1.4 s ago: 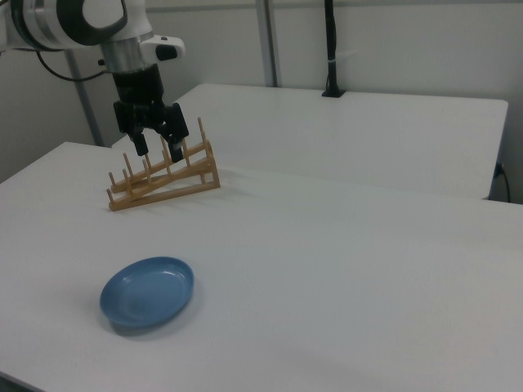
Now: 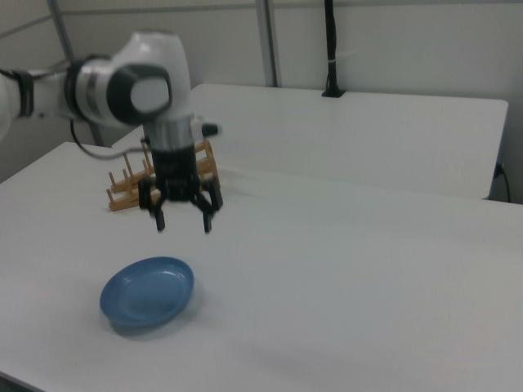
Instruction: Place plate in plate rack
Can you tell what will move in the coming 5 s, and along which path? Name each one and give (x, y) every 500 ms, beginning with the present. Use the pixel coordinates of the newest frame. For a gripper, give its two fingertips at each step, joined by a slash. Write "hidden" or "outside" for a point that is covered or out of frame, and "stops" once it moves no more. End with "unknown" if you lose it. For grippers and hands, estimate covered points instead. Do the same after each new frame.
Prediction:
blue plate: (147, 292) (146, 293) (146, 294) (145, 295) (146, 285) (149, 250) (152, 215) (143, 159) (136, 109) (141, 101) (144, 101)
gripper: (205, 228)/(163, 227) (204, 301)/(176, 301) (199, 304)/(179, 303) (196, 303)/(178, 302) (187, 301)/(182, 301) (191, 289)/(189, 289) (192, 212)/(190, 212) (168, 146)/(167, 146) (153, 108)/(152, 107) (147, 96)/(146, 96) (144, 106)/(144, 106)

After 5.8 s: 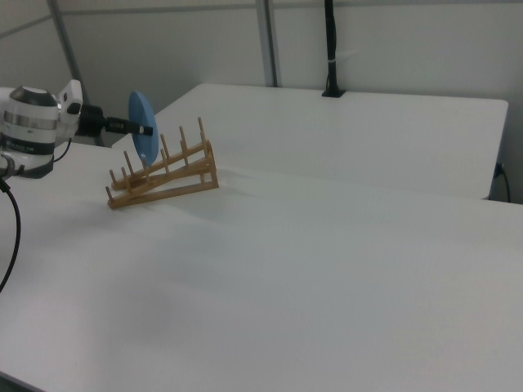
blue plate: (143, 129) (144, 129) (145, 128) (143, 126) (140, 123) (143, 128) (148, 136) (152, 143) stops
gripper: (150, 131)/(150, 131) (152, 144)/(152, 144) (149, 131)/(148, 131) (147, 129)/(147, 129) (136, 129)/(135, 129) (144, 124)/(144, 124) (150, 137)/(150, 137) (153, 144)/(150, 142) (151, 143)/(145, 140) (150, 140)/(144, 136) (152, 134)/(144, 125)

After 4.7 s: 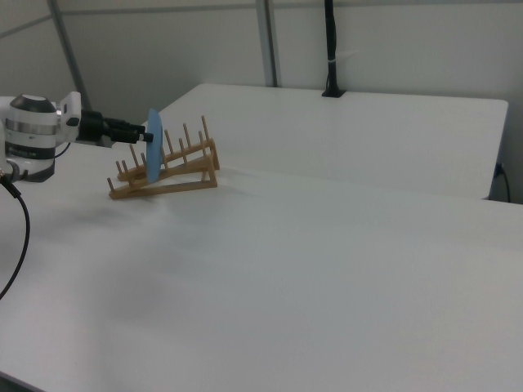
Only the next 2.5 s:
gripper: (151, 137)/(143, 130) (154, 135)/(145, 124) (154, 125)/(144, 110) (154, 113)/(143, 93) (145, 104)/(135, 84) (149, 120)/(136, 109)

